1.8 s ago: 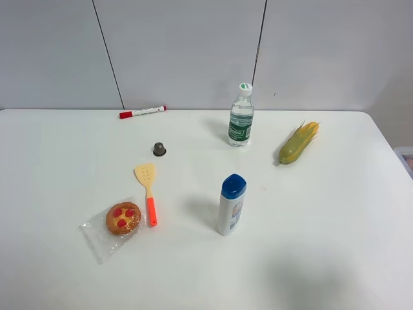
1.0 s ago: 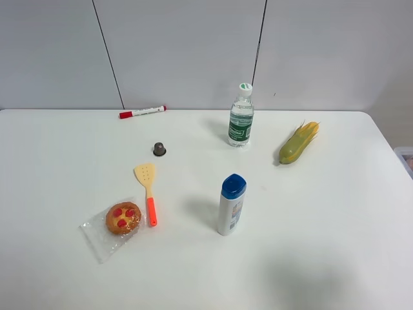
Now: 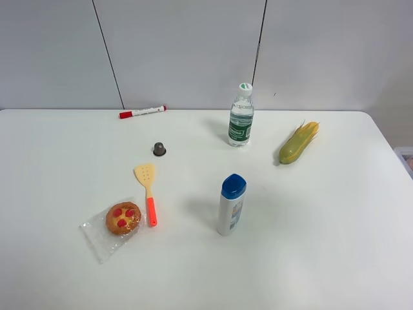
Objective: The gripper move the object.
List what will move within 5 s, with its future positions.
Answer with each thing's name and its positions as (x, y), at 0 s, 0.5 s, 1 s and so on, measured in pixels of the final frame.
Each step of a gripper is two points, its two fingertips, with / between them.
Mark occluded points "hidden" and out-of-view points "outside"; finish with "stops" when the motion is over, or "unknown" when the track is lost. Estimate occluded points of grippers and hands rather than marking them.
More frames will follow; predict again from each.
black robot gripper: outside outside (330, 28)/(388, 21) (243, 61)/(292, 46) (143, 107)/(182, 82) (144, 127)/(176, 107) (144, 141)/(173, 125) (144, 151)/(173, 135) (146, 158)/(173, 142) stops

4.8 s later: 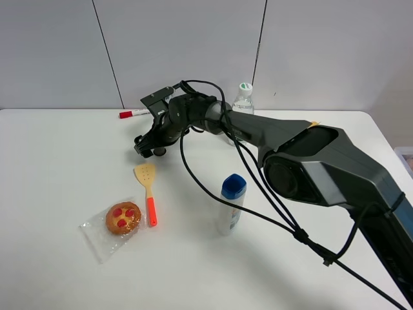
small dark coffee capsule: (159, 149) (159, 149) (159, 149) (160, 150) (160, 146) (160, 132) (164, 115) (178, 90) (188, 67) hidden hidden
black robot gripper: (146, 158)/(173, 142) (149, 158)/(170, 143) (152, 158)/(168, 144) (155, 157)/(166, 146) (157, 151)/(163, 143) (156, 136)/(164, 128) (158, 119)/(168, 112) (171, 95)/(182, 87) (180, 72)/(192, 64) outside outside

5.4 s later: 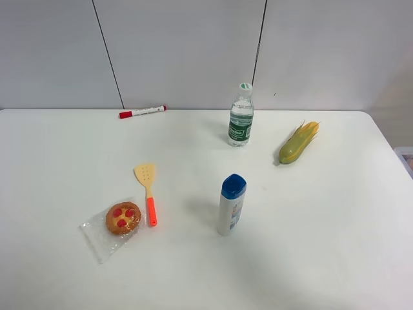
small dark coffee capsule: hidden (405, 76) (359, 83) (309, 109) (283, 116) (279, 119) (285, 119) (286, 119) (284, 123) stops
black robot gripper: outside (396, 81)/(407, 72) (353, 87)/(360, 79) (305, 112)/(310, 106) (279, 119)/(284, 112) (275, 122)/(280, 115) (281, 121)/(286, 115) (283, 122)/(288, 116) (278, 127)/(287, 119) (275, 121)/(290, 110) (277, 109)/(294, 96)

